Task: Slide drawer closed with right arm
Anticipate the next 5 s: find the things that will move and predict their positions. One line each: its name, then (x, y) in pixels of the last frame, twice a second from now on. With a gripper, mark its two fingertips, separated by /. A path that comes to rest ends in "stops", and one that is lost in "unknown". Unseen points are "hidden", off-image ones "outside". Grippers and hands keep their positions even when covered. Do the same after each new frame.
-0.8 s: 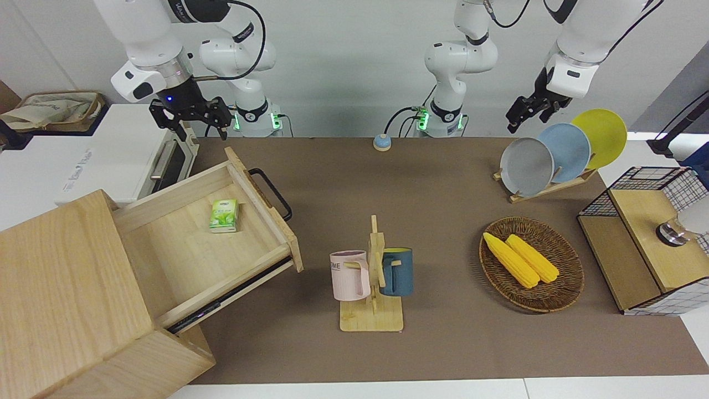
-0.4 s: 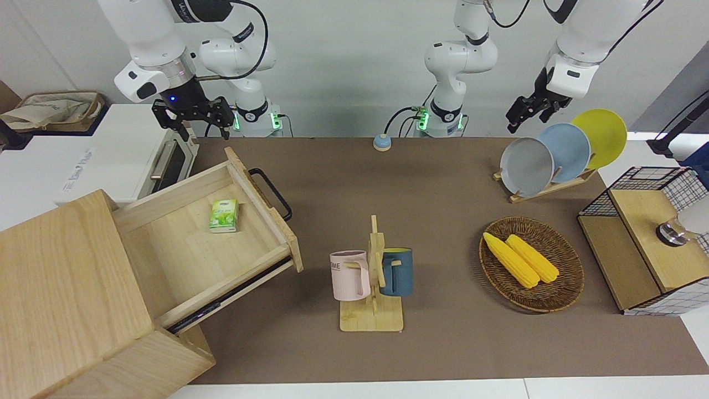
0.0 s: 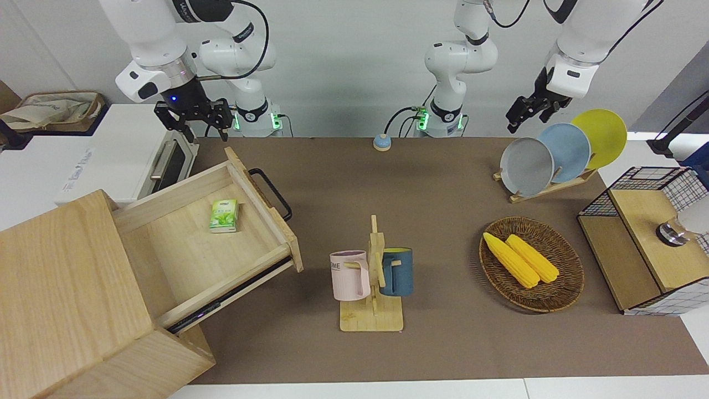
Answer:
robot's right gripper: (194, 140)/(225, 138) (212, 140)/(214, 140) (254, 128)/(255, 128) (284, 112)/(285, 112) (316, 122)/(316, 122) (324, 149)/(325, 149) (329, 171)/(330, 171) (326, 184)/(326, 184) (318, 198)/(318, 198) (301, 206)/(301, 206) (291, 211)/(291, 211)

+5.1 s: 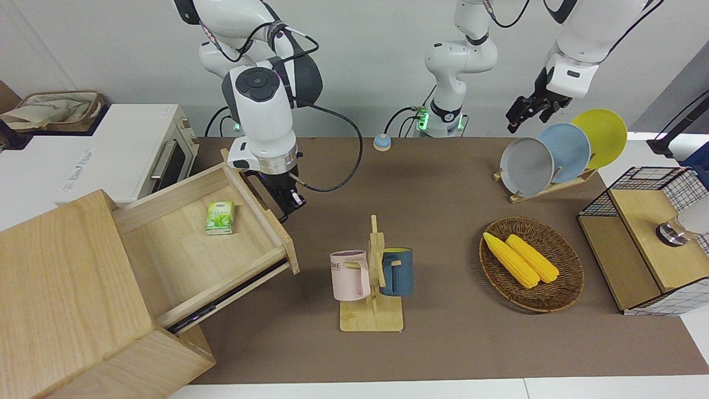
wooden drawer with black handle: (199, 241) (187, 247) (163, 260) (137, 274) (114, 286) (97, 296) (90, 299) stops
small green box: (219, 217) (207, 224) (181, 236) (156, 250) (136, 260) hidden hidden hidden hidden hidden hidden
robot's right gripper: (290, 211)/(290, 211) (280, 215)/(280, 215) (254, 225)/(255, 225) (232, 237)/(232, 237) (205, 252)/(205, 252) (180, 265)/(180, 265) (178, 267)/(179, 267) (186, 267)/(186, 267) (230, 239)/(231, 240) (241, 214)/(244, 215) (230, 184)/(256, 183)

